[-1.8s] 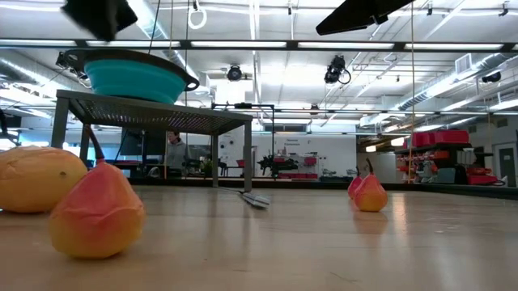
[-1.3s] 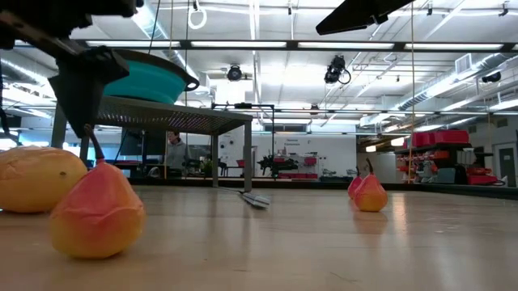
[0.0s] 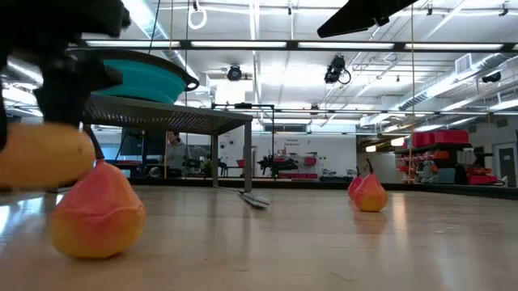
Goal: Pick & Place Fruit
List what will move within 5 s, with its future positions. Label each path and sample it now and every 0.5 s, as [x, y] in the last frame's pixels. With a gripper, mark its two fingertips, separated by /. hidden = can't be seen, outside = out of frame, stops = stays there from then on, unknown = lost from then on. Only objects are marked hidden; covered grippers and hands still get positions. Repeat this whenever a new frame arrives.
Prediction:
orange mango: [40, 155] [150, 16] [156, 19] [144, 35] hidden hidden hidden hidden hidden hidden hidden
red-yellow pear: [97, 213] [97, 213] [97, 213] [97, 213] [97, 213] [97, 213] [97, 213] [97, 213] [97, 213] [97, 213] [70, 213]
robot's left gripper: [69, 150]/[7, 147] [166, 14]/[156, 11] [166, 16]/[166, 16] [150, 35]/[157, 34] [173, 15]/outside outside [219, 4]/outside [181, 92]/[124, 45] [157, 152]/[71, 129] [169, 145]/[95, 136] [150, 192]/[100, 202]
robot's right gripper: [318, 34]/[320, 35] [318, 33]/[319, 34] [318, 33]/[319, 34] [318, 33]/[319, 34] [319, 36]/[320, 37] [321, 39]/[323, 39] [324, 22]/[325, 27] [341, 31]/[335, 43] [353, 40]/[346, 54] [352, 47]/[345, 60] [352, 48]/[345, 60]

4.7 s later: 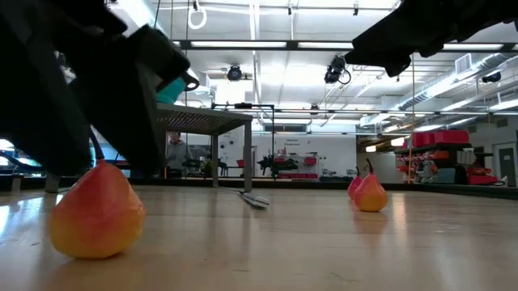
red-yellow pear: [97, 213] [71, 213] [72, 213] [72, 213] [105, 132] [162, 31] [174, 21] [159, 49] hidden hidden hidden
robot's left gripper: [150, 175]/[76, 176] [144, 194]/[102, 202] [147, 203]/[73, 220] [143, 236]/[55, 276] [131, 201]/[95, 209] [198, 10]/[197, 8] [177, 38]/[180, 39] [159, 56]/[166, 57] [169, 57]/[179, 52] [147, 4]/outside [38, 31]/outside
robot's right gripper: [352, 47]/[345, 60] [352, 48]/[345, 60] [352, 51]/[344, 60] [355, 58]/[347, 66] [357, 61]/[348, 69] [356, 60]/[347, 68] [356, 59]/[347, 68] [357, 61]/[348, 69] [357, 62]/[349, 70] stops

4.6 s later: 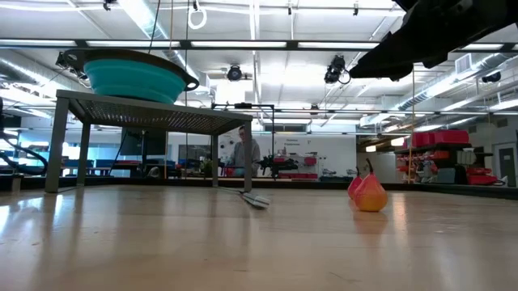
brown kiwi: hidden hidden hidden hidden hidden hidden hidden hidden [13, 10] [135, 2] [174, 3]
robot's left gripper: outside outside outside outside outside outside outside outside outside outside [172, 29]/[158, 18]
robot's right gripper: [359, 66]/[350, 74] [358, 64]/[350, 74] [360, 68]/[351, 76] [360, 68]/[352, 77] [361, 72]/[353, 80] [365, 81]/[356, 88] stops

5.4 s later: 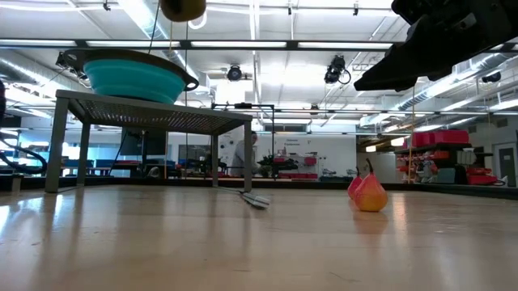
brown kiwi: [183, 3] [177, 29] [172, 50] hidden hidden hidden hidden hidden hidden hidden hidden
robot's left gripper: [181, 20]/[179, 15] [155, 44]/[159, 45] [164, 58]/[170, 60] [169, 52]/[180, 54] outside outside outside outside outside [216, 2]/outside [216, 3]/outside
robot's right gripper: [363, 79]/[355, 86] [363, 79]/[354, 86] [359, 73]/[352, 81] [355, 65]/[349, 76] [348, 69]/[347, 80] [346, 125]/[352, 129] [347, 153]/[354, 152] [345, 182]/[352, 177] [351, 201]/[357, 193] [357, 205]/[361, 199] [359, 202]/[362, 197]

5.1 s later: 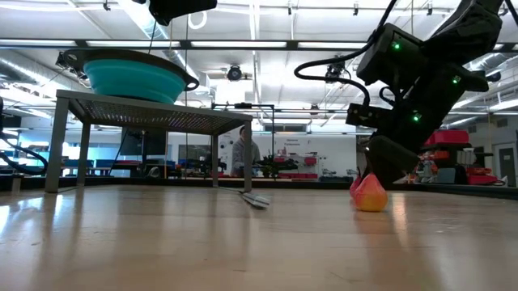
red-yellow pear: [360, 188] [355, 186] [318, 136] [290, 62] [277, 36] [268, 23] [262, 19] [259, 20] [253, 21] stops
robot's left gripper: [216, 3]/outside [217, 3]/outside outside [244, 10]/[249, 28] [253, 3]/[261, 28] outside/[264, 23] outside/[264, 23] outside/[264, 19] outside/[264, 19] outside/[264, 19] [260, 6]/[262, 19]
robot's right gripper: [358, 201]/[361, 196] [351, 195]/[355, 191] [316, 156]/[320, 160] [282, 52]/[279, 67] [280, 16]/[277, 33] [274, 10]/[272, 28] [254, 11]/[252, 29] [254, 8]/[252, 26] [245, 9]/[244, 27] stops

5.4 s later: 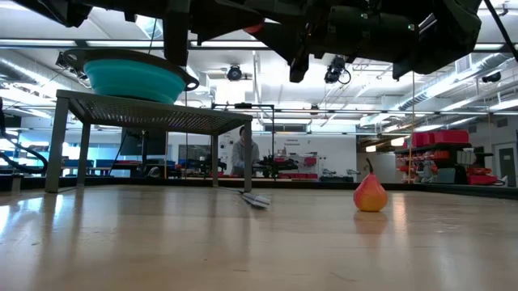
red-yellow pear: [253, 22] [248, 20] [244, 1] [180, 24] hidden hidden hidden hidden hidden hidden hidden
red-yellow pear: [371, 194] [371, 194] [371, 194] [371, 194] [371, 194] [371, 194] [371, 194] [371, 194] [361, 175] [338, 127] [325, 98]
robot's left gripper: [260, 6]/[262, 18] [256, 3]/[259, 13] outside [183, 21]/[190, 19] [160, 56]/[172, 53] [212, 30]/[216, 15] [252, 61]/[256, 50] [254, 66]/[258, 55] [254, 66]/[258, 55] [254, 61]/[255, 55] [257, 13]/[254, 21]
robot's right gripper: [246, 6]/[244, 25] [247, 4]/[244, 27] [302, 9]/[297, 27] [325, 14]/[317, 33] [325, 14]/[317, 33] [337, 37]/[326, 55] [358, 103]/[342, 117] [367, 182]/[346, 182] [370, 205]/[351, 201] [360, 193]/[350, 192] [297, 49]/[297, 63]

